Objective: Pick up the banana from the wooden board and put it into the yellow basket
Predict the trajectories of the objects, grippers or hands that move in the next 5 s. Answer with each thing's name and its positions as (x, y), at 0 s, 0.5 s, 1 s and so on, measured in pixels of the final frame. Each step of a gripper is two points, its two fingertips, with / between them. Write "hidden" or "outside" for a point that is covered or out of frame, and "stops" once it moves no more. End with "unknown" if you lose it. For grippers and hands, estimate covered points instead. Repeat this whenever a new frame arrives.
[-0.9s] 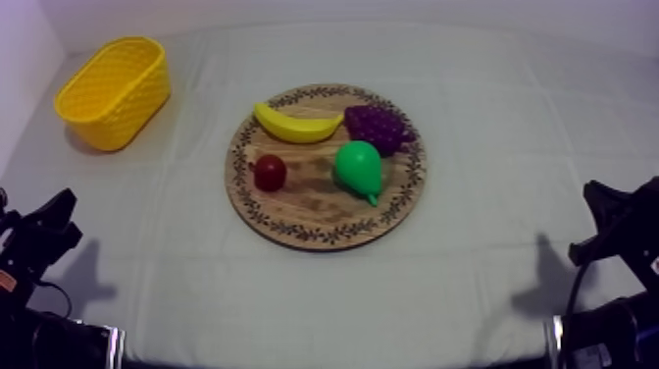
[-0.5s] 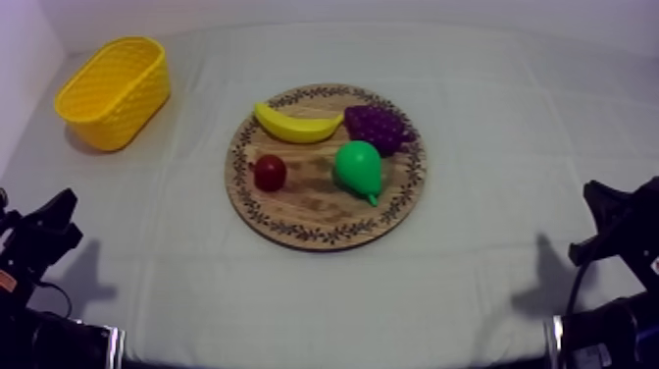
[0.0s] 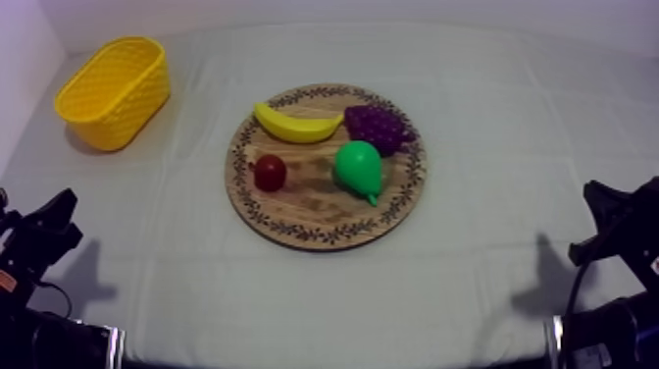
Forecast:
robot's left gripper: (73, 195)/(73, 195) (73, 196)/(73, 196) (70, 187)/(70, 187) (22, 96)/(22, 96) outside outside outside (277, 25)/(277, 25) (268, 39)/(279, 71) (268, 36)/(285, 94) (280, 68)/(294, 122)

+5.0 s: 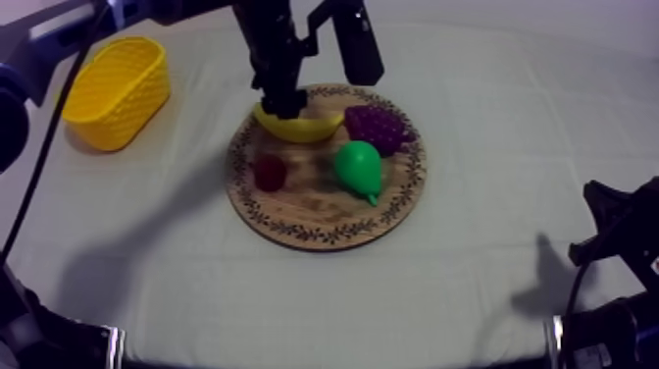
yellow banana: (298, 125) (298, 125) (298, 125) (291, 123) (284, 110) (245, 61) (153, 24) (103, 46) hidden hidden hidden
robot's left gripper: (280, 68)/(294, 122) (287, 97)/(297, 146) (292, 113)/(301, 154) (293, 124)/(299, 151) (296, 116)/(302, 135) (255, 62)/(267, 81) outside/(160, 6) (93, 41)/(110, 47) (101, 68)/(128, 75) (77, 64)/(107, 67) (31, 77)/(41, 77)

